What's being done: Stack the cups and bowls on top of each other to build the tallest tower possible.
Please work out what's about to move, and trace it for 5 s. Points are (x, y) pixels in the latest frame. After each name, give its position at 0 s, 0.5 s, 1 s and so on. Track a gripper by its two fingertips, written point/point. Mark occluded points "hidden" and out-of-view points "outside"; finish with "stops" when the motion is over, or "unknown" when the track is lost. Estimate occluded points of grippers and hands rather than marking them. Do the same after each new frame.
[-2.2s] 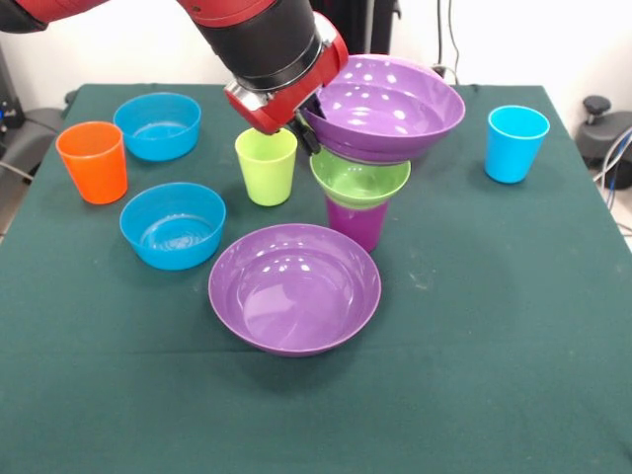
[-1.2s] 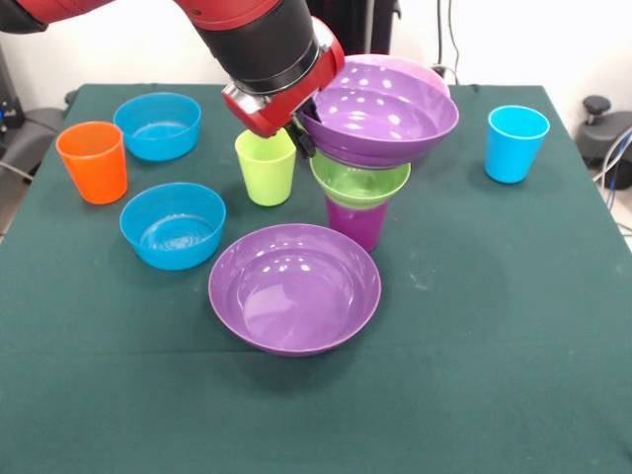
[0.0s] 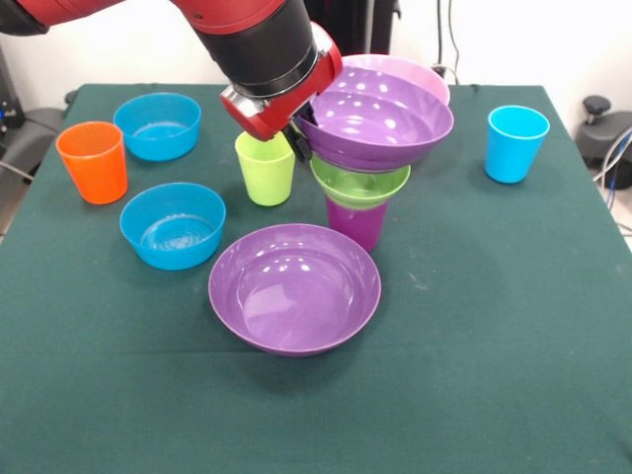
purple bowl: (373, 118) (377, 131) (384, 143) (385, 144) (385, 144) (384, 145) (382, 145) (375, 142) (363, 138) stops
gripper: (316, 148)/(316, 148) (320, 161)/(320, 161) (330, 173)/(330, 173) (330, 174)/(330, 174) (329, 174)/(329, 174) (327, 174)/(327, 174) (326, 173)/(326, 173) (319, 169)/(319, 169) (303, 164)/(303, 164) (309, 164)/(309, 164) (311, 165)/(311, 165)

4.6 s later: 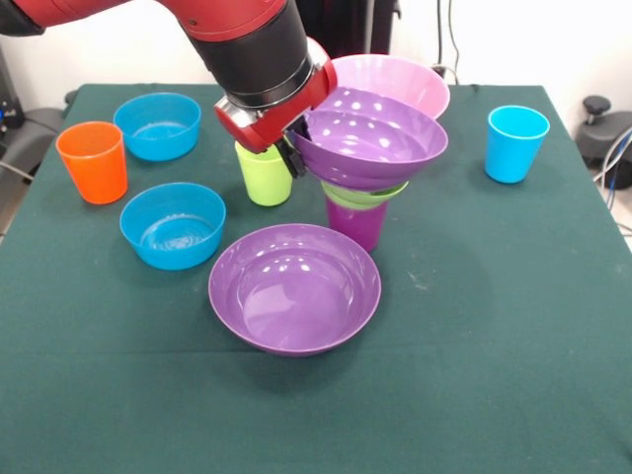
purple bowl: (366, 137) (366, 138) (362, 140) (359, 141) (357, 143) (357, 138) (360, 126) (364, 122) (377, 138) stops
gripper: (310, 164)/(310, 164) (310, 165)/(310, 165) (307, 166)/(307, 166) (302, 167)/(302, 167) (299, 169)/(299, 169) (301, 164)/(301, 164) (303, 153)/(303, 153) (307, 148)/(307, 148) (322, 166)/(322, 166) stops

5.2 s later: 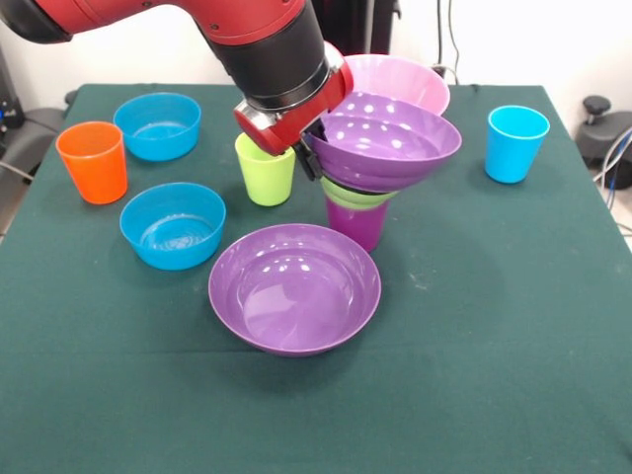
purple bowl: (381, 140) (378, 141) (377, 141) (377, 141) (376, 141) (376, 141) (377, 141) (378, 140) (385, 178) (385, 195) (383, 196)
gripper: (327, 167)/(327, 167) (325, 168)/(325, 168) (322, 168)/(322, 168) (321, 168)/(321, 168) (320, 168)/(320, 168) (320, 168)/(320, 168) (322, 168)/(322, 168) (325, 167)/(323, 169) (339, 156)/(309, 180) stops

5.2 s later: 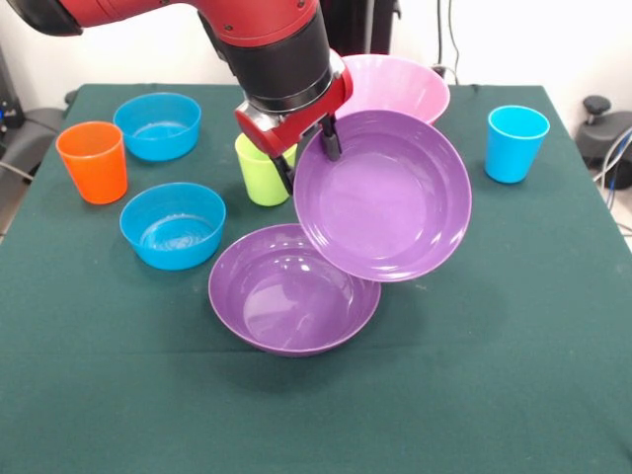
purple bowl: (382, 196) (381, 197) (380, 197) (378, 197) (376, 198) (376, 189) (375, 159) (371, 165) (375, 165) (383, 157) (387, 147)
light green cup: (267, 166) (267, 166) (267, 166) (267, 166) (267, 166) (267, 166) (265, 162) (250, 143) (235, 136) (228, 137) (227, 137)
gripper: (334, 158)/(305, 182) (333, 158)/(303, 182) (332, 158)/(303, 183) (330, 159)/(300, 183) (328, 159)/(298, 183) (327, 160)/(298, 184) (315, 174)/(315, 174) (309, 177)/(309, 177) (316, 174)/(316, 174) (321, 168)/(321, 168) (324, 153)/(324, 153)

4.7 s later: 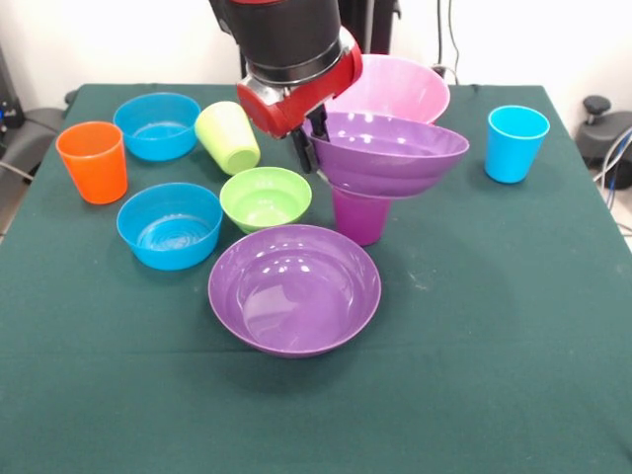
purple bowl: (386, 153) (388, 143) (387, 137) (379, 144) (367, 150) (364, 149) (366, 148) (374, 149) (380, 144) (381, 135) (380, 136)
gripper: (323, 161)/(323, 161) (326, 148)/(326, 148) (325, 142)/(325, 142) (318, 151)/(318, 151) (306, 161)/(306, 161) (306, 164)/(306, 164) (308, 161)/(308, 161) (314, 157)/(314, 157) (320, 154)/(320, 154) (320, 143)/(320, 143) (320, 142)/(320, 142)

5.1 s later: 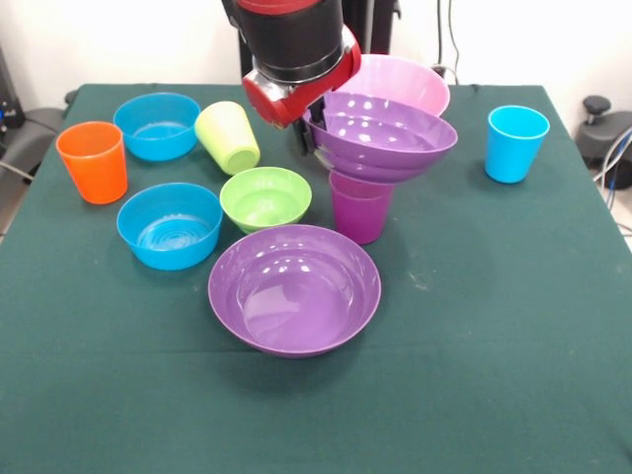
purple bowl: (379, 136) (382, 144) (387, 146) (389, 147) (386, 147) (384, 147) (378, 146) (373, 145) (370, 145) (373, 145) (380, 145)
gripper: (319, 143)/(319, 143) (325, 154)/(325, 154) (331, 156)/(331, 156) (332, 157)/(332, 157) (328, 159)/(328, 159) (326, 160)/(326, 160) (323, 160)/(323, 160) (316, 160)/(316, 160) (317, 166)/(317, 166) (323, 166)/(323, 166) (335, 167)/(335, 167)

